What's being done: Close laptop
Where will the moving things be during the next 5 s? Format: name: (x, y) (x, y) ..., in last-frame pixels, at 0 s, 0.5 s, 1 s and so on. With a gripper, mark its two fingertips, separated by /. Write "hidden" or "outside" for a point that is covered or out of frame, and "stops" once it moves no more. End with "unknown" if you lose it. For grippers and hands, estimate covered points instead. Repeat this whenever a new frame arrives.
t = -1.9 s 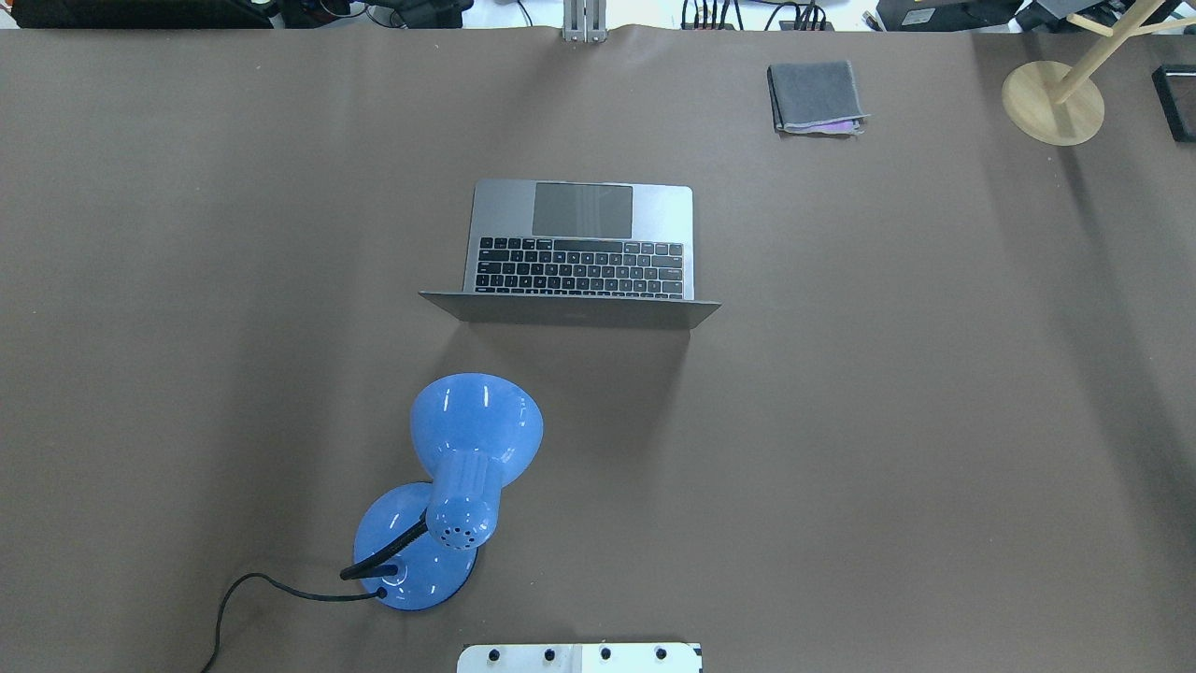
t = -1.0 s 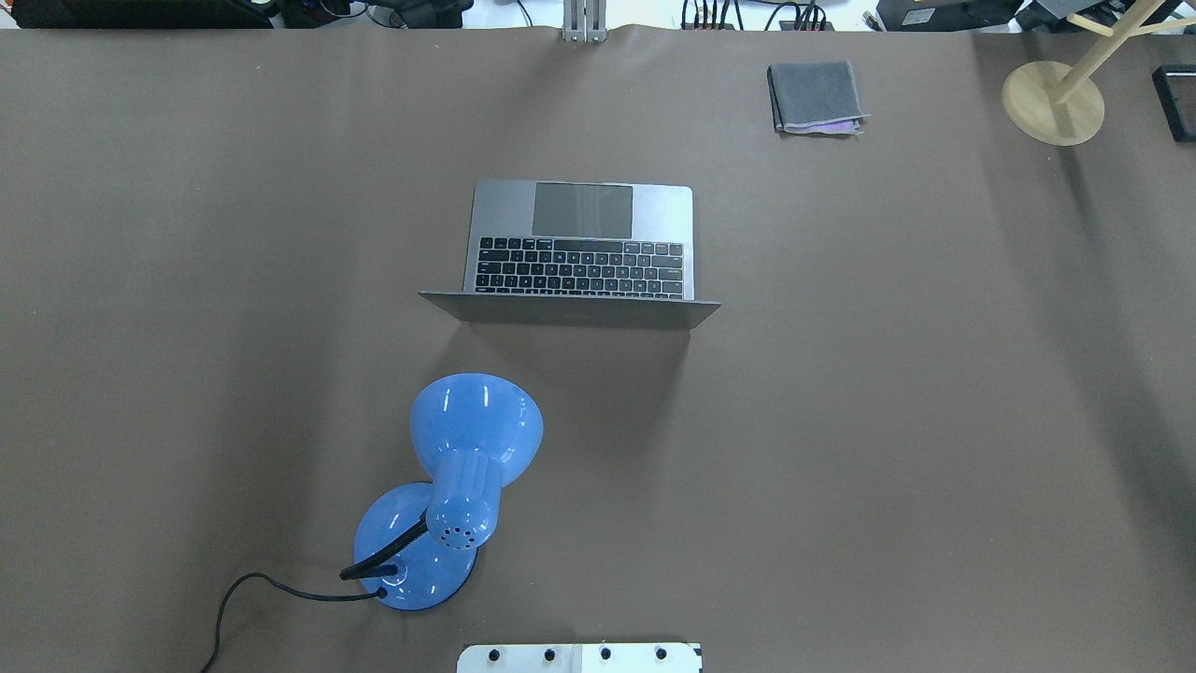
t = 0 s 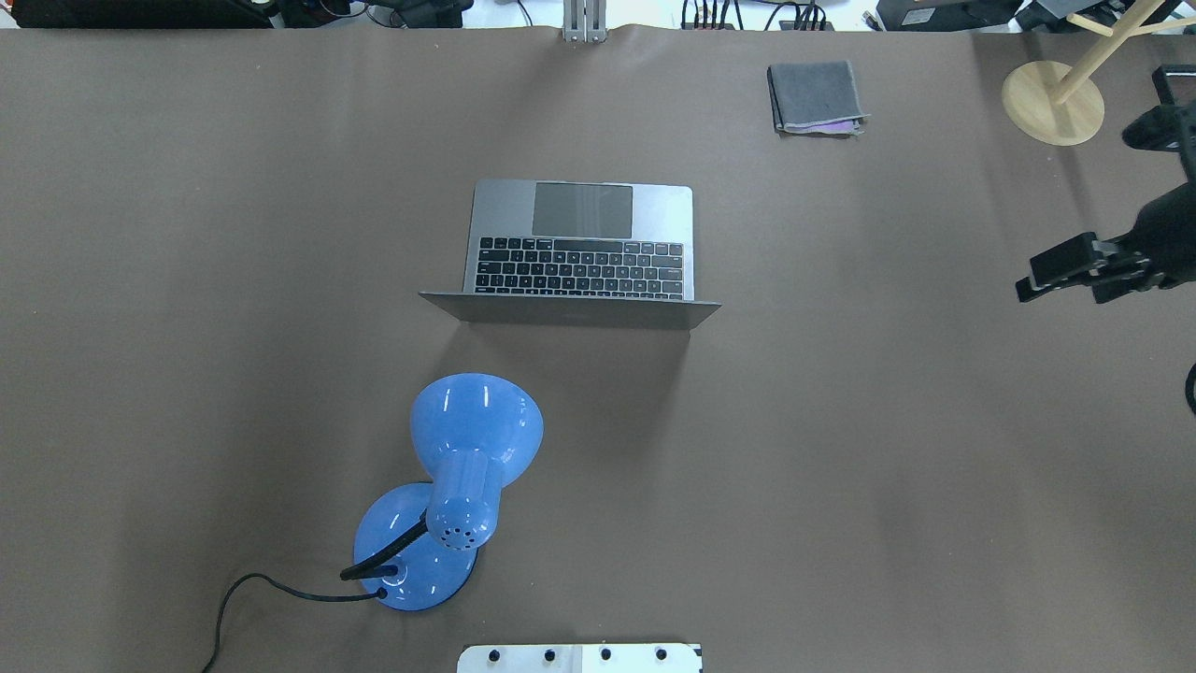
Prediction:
robot's left gripper: outside (79, 335)/(106, 326) (259, 350)/(259, 350) (384, 356)/(384, 356) (448, 350)/(448, 350) (467, 326)/(467, 326) (467, 296)/(467, 296) (466, 280)/(466, 280) (475, 261)/(475, 261) (493, 223)/(493, 223) (508, 186)/(508, 186)
robot's right gripper: (1017, 293)/(1087, 294) (824, 342)/(888, 355) (787, 390)/(790, 391) (737, 399)/(737, 399) (700, 365)/(700, 365) (687, 340)/(687, 340) (686, 320)/(686, 320) (676, 288)/(676, 288) (669, 231)/(669, 231) (663, 207)/(663, 207) (656, 184)/(656, 184)

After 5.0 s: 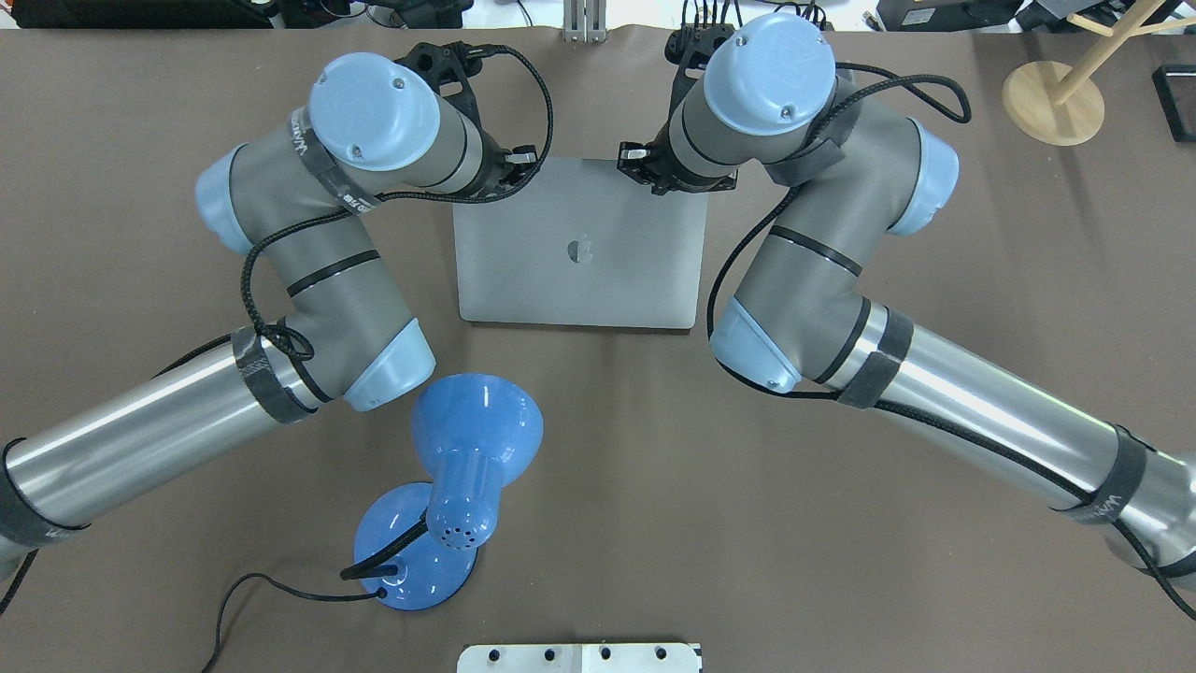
robot's left gripper: (507, 188)/(507, 188) (507, 175)/(507, 175) (502, 184)/(502, 184) (508, 184)/(508, 184) (451, 180)/(451, 180) (256, 199)/(256, 199) outside outside outside outside outside
robot's right gripper: (657, 187)/(657, 187) (651, 178)/(651, 178) (645, 187)/(645, 187) (645, 192)/(645, 192) (733, 164)/(733, 164) (958, 161)/(958, 161) (1180, 221)/(1180, 221) outside outside outside outside

